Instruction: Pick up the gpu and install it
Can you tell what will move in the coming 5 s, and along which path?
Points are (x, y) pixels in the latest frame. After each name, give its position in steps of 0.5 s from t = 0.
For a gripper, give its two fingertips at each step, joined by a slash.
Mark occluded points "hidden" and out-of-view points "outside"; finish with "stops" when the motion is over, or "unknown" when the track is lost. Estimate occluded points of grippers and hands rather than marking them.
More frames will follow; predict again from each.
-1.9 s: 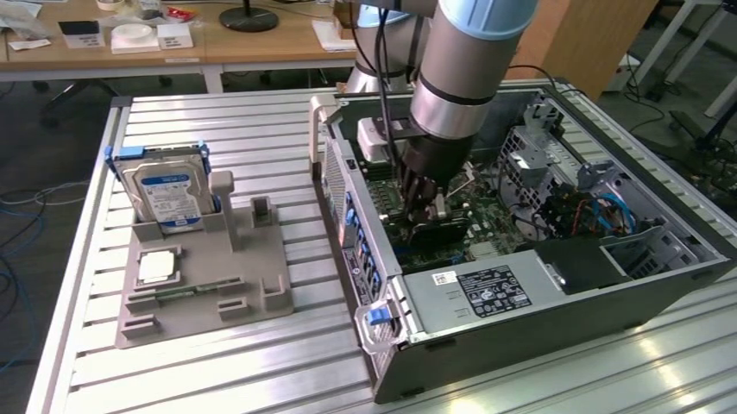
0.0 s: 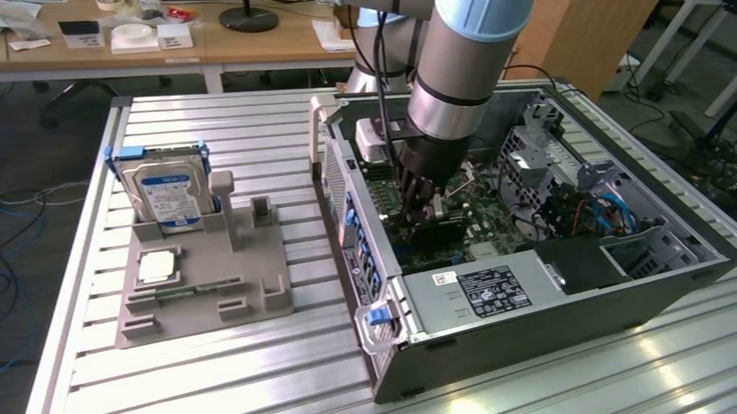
gripper: (405, 226)/(405, 226) (405, 222)/(405, 222) (406, 219)/(406, 219) (405, 219)/(405, 219) (405, 222)/(405, 222) (405, 225)/(406, 225) (398, 227)/(399, 227) (399, 232)/(399, 232) (396, 233)/(396, 234) (390, 234)/(390, 234) (384, 235)/(384, 235)

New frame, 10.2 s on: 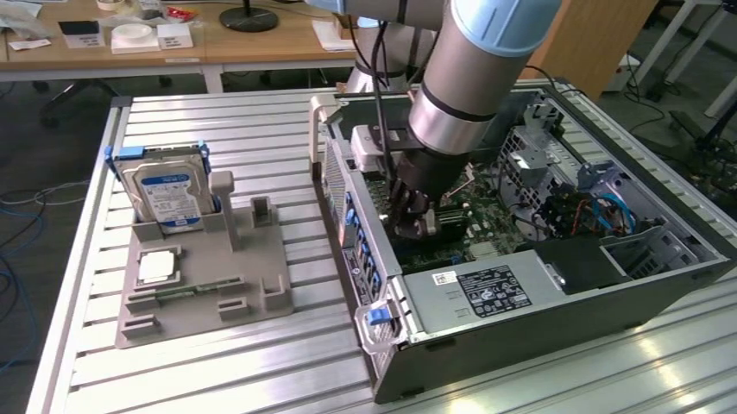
gripper: (392, 237)/(392, 237) (394, 234)/(394, 234) (396, 233)/(396, 233) (399, 231)/(399, 232) (400, 229)/(400, 229) (399, 225)/(399, 226) stops

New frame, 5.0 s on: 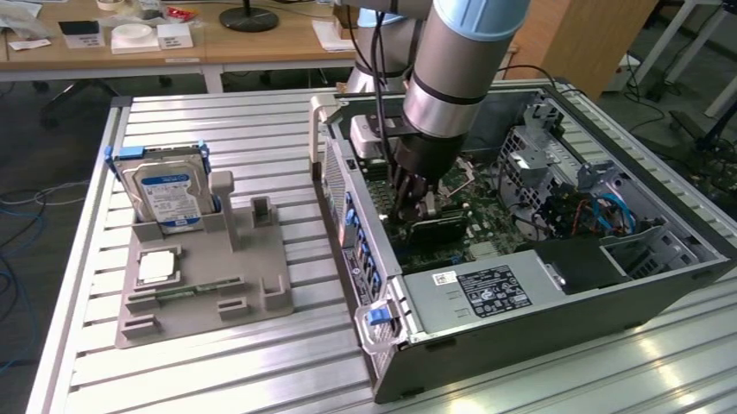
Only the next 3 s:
gripper: (397, 223)/(397, 223) (398, 218)/(399, 218) (402, 216)/(402, 216) (411, 214)/(411, 215) (419, 213)/(419, 213) stops

